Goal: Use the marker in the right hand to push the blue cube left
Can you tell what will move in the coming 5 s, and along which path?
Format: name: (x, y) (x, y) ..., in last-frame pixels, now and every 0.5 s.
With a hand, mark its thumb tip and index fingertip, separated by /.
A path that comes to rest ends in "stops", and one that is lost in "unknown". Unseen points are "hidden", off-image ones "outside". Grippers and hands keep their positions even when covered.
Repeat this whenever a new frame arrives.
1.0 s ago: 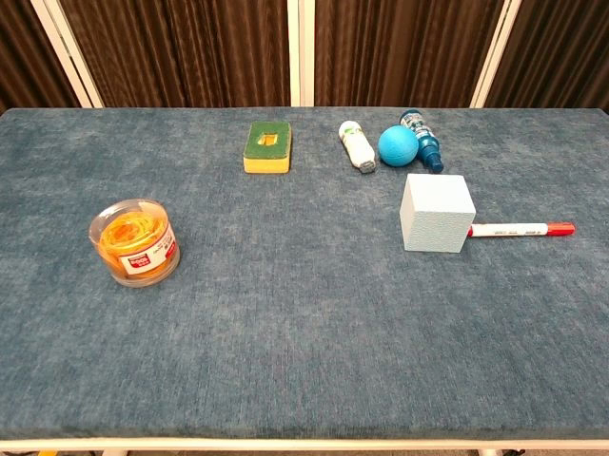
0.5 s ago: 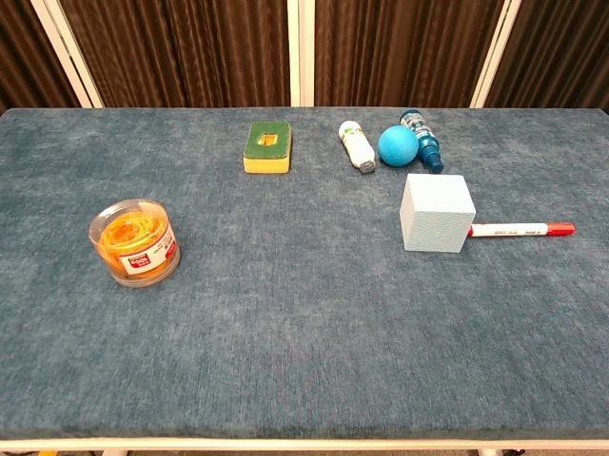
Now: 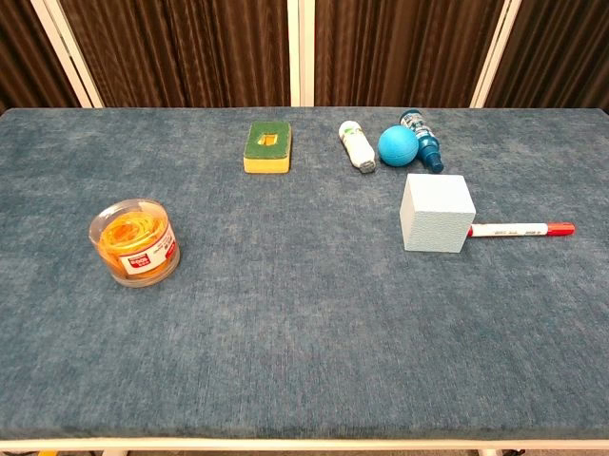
light blue cube: (437, 212) (437, 212) (437, 212) (437, 212) (437, 212) (429, 211) (354, 219) (340, 222) (302, 222) (238, 224) (232, 225)
white marker with red cap: (521, 230) (521, 230) (521, 230) (521, 230) (534, 217) (516, 206) (434, 209) (439, 219) (387, 220) (338, 220) (385, 216)
right robot hand: outside (573, 231)/(546, 196) (533, 237)/(520, 214) (522, 242)/(511, 224) (543, 227)/(532, 209) (515, 217)/(503, 199) (437, 220)/(425, 202) (442, 229)/(430, 211) (392, 232)/(379, 214) (344, 231)/(331, 213) (395, 228)/(377, 206)

